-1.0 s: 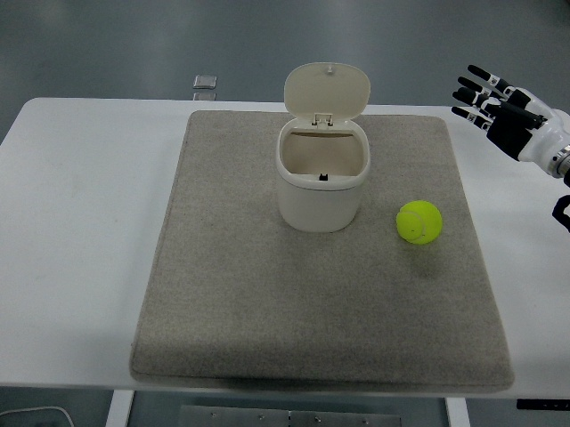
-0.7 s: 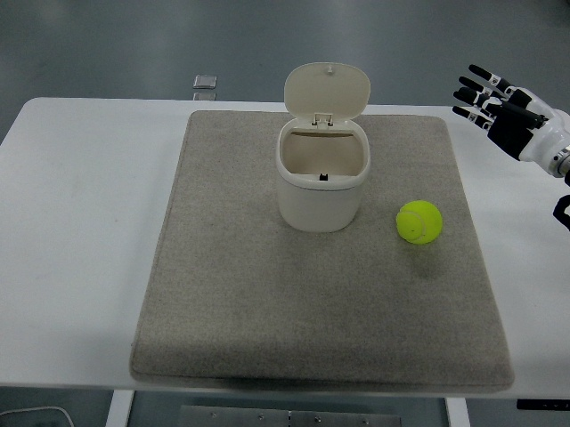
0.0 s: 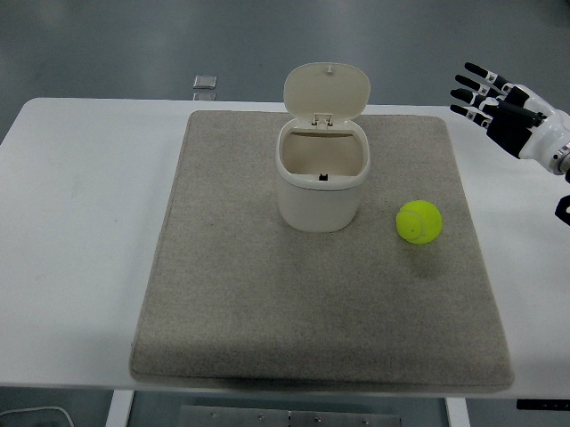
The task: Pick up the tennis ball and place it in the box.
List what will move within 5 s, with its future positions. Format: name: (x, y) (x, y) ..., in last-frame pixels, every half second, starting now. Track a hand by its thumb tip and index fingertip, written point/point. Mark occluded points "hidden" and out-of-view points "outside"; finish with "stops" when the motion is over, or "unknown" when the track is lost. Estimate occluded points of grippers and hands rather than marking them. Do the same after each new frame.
yellow tennis ball: (419, 222) (419, 222) (419, 222) (419, 222) (419, 222) (419, 222) (421, 224) (421, 213) (415, 178) (351, 150) (334, 143)
black and white robot hand: (481, 107)/(465, 65) (486, 121)/(470, 74) (453, 162)/(441, 100) (437, 212)/(408, 152) (428, 242)/(391, 186) (429, 249)/(393, 195) (425, 250)/(393, 206) (422, 237)/(395, 199) (417, 205)/(385, 164) (353, 180)/(317, 136) (335, 171)/(302, 129)

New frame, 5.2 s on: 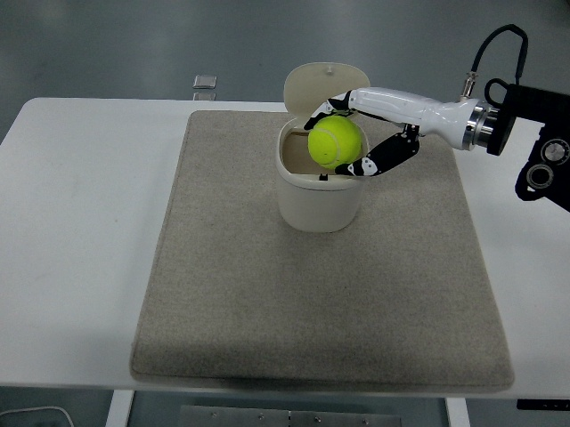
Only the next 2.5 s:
yellow tennis ball: (335, 142) (328, 177) (336, 171) stops
black and white robot hand: (335, 170)/(305, 128) (343, 180)/(301, 113) (380, 185)/(344, 116) (431, 148)/(404, 94) (457, 123)/(437, 78) (456, 123)/(437, 83)

